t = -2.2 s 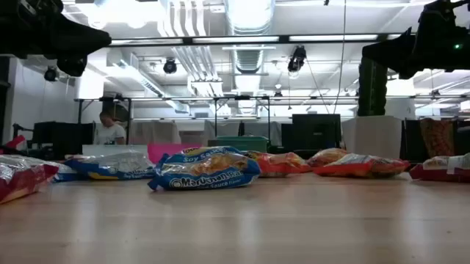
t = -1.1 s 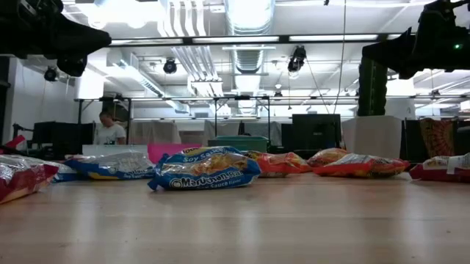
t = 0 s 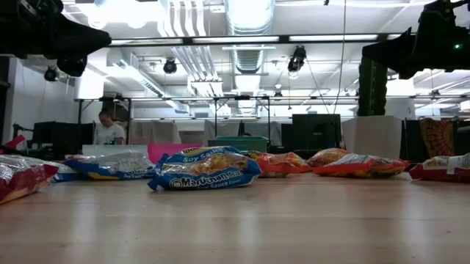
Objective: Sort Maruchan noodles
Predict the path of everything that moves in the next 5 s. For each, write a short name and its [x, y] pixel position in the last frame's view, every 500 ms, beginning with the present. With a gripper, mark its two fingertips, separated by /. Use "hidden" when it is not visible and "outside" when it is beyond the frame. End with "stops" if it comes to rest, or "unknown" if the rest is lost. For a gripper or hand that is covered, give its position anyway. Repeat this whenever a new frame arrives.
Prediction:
blue Maruchan noodle packet: hidden hidden hidden hidden hidden hidden hidden hidden hidden [200, 158] [208, 119]
robot's left gripper: [110, 41]/[108, 39] [110, 41]/[108, 39] [108, 12]/[106, 8] [110, 8]/[109, 4] [134, 12]/[133, 8] [169, 26]/[168, 24] [182, 97]/[177, 100] [190, 143]/[179, 152] [193, 161]/[184, 172] [190, 165]/[189, 166] [205, 93]/[205, 94]
robot's right gripper: [361, 60]/[361, 61] [361, 60]/[361, 61] [361, 60]/[361, 61] [363, 79]/[363, 84] [362, 80]/[362, 85] [360, 62]/[360, 66] [366, 25]/[366, 30] outside outside outside outside

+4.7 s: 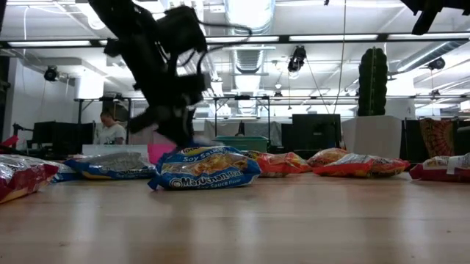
blue Maruchan noodle packet: [200, 158] [211, 92] [197, 83] [167, 103] [137, 116] [128, 129] [128, 134] [128, 139] [128, 144] stops
robot's left gripper: [196, 147]/[195, 148] [207, 60]/[207, 60] [191, 69]/[191, 69] [148, 91]/[148, 91] [139, 103]/[139, 103] [130, 122]/[130, 122] [131, 130]/[131, 130] [134, 129]/[134, 129] [133, 128]/[135, 129] [164, 95]/[167, 94] [192, 50]/[192, 48]
robot's right gripper: outside outside/[372, 4] [367, 5]/[367, 10] [367, 6]/[366, 11] [366, 7]/[365, 12] [365, 9]/[365, 14] [365, 9]/[365, 14] [365, 9]/[365, 14] [366, 8]/[365, 13] [366, 8]/[365, 13] [361, 38]/[361, 43]

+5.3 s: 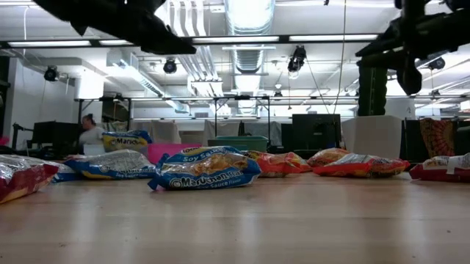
orange Maruchan noodle packet: [361, 166] [361, 166] [361, 166] [361, 166] [361, 166] [361, 166] [361, 166] [356, 165] [332, 144] [277, 96] [250, 109]
robot's left gripper: [194, 51]/[193, 51] [188, 58]/[188, 59] [188, 54]/[189, 57] [188, 54]/[189, 56] [188, 56]/[189, 58] [187, 59]/[188, 61] [187, 58]/[188, 61] [187, 59]/[188, 61] [189, 50]/[190, 50] [190, 45]/[192, 45] [191, 34]/[193, 32]
robot's right gripper: [351, 69]/[353, 74] [324, 58]/[326, 63] [347, 84]/[351, 86] [345, 100]/[359, 104] [348, 130]/[360, 130] [357, 155]/[370, 152] [342, 172]/[355, 165] [348, 179]/[351, 177] [335, 140]/[336, 140] [278, 73]/[278, 74] [253, 93]/[253, 93]

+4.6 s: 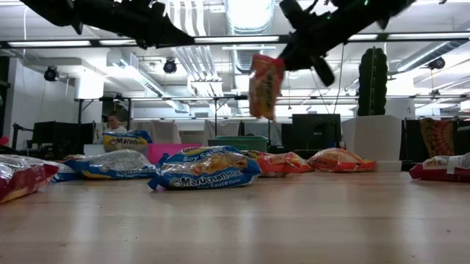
orange Maruchan noodle packet: [266, 87] [246, 114] [222, 132] [216, 136] [218, 136] [219, 135] [217, 135] [216, 135] [214, 137] stops
robot's left gripper: [190, 42]/[192, 41] [191, 33]/[193, 32] [191, 34]/[193, 32] [191, 35]/[193, 33] [191, 35]/[193, 32] [191, 35]/[193, 33] [195, 40]/[197, 38] [195, 40]/[198, 38] [195, 40]/[198, 38] [192, 57]/[194, 55] [142, 98]/[143, 95]
robot's right gripper: [268, 68]/[268, 68] [248, 102]/[249, 102] [222, 131]/[222, 131] [220, 133]/[220, 133] [217, 132]/[225, 136] [231, 137]/[243, 141] [225, 143]/[238, 148] [227, 141]/[239, 146] [225, 125]/[237, 130] [247, 89]/[255, 96] [269, 52]/[271, 63]

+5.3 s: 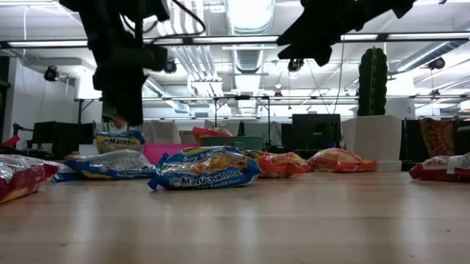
blue Maruchan noodle packet: [112, 166] [112, 166] [114, 166] [119, 165] [123, 157] [130, 141] [137, 125] [141, 115] [134, 127] [134, 138] [130, 143]
robot's left gripper: [135, 126]/[139, 125] [128, 151]/[137, 158] [129, 166]/[138, 176] [132, 173]/[135, 176] [143, 143]/[143, 144] [156, 83]/[156, 83] [153, 68]/[153, 68] [145, 108]/[145, 108] [139, 118]/[139, 118] [142, 129]/[142, 129] [141, 123]/[141, 125]
robot's right gripper: [277, 42]/[278, 54] [278, 52]/[279, 63] [278, 54]/[279, 65] [278, 54]/[279, 65] [279, 57]/[281, 68] [281, 62]/[283, 73] stops

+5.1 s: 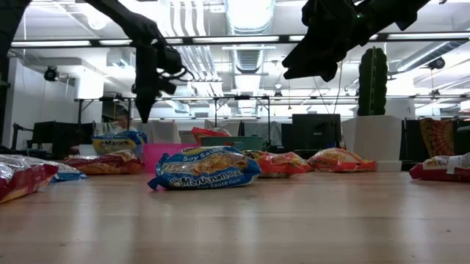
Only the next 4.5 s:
dark red Maruchan noodle packet: [444, 169] [444, 169] [444, 169] [444, 169] [444, 169] [444, 169] [442, 167] [430, 158] [364, 110] [292, 56]
robot's left gripper: [143, 121]/[144, 122] [179, 97]/[179, 95] [186, 81]/[184, 79] [184, 82]/[182, 80] [184, 81]/[183, 79] [184, 81]/[183, 79] [184, 82]/[183, 79] [189, 75]/[188, 72] [177, 32]/[176, 29] [156, 11]/[154, 8]
robot's right gripper: [282, 64]/[283, 74] [279, 76]/[285, 89] [284, 105]/[295, 118] [364, 132]/[380, 136] [427, 148]/[437, 145] [452, 173]/[456, 162] [453, 190]/[453, 180] [435, 167]/[435, 167] [352, 89]/[352, 89] [269, 0]/[269, 0]

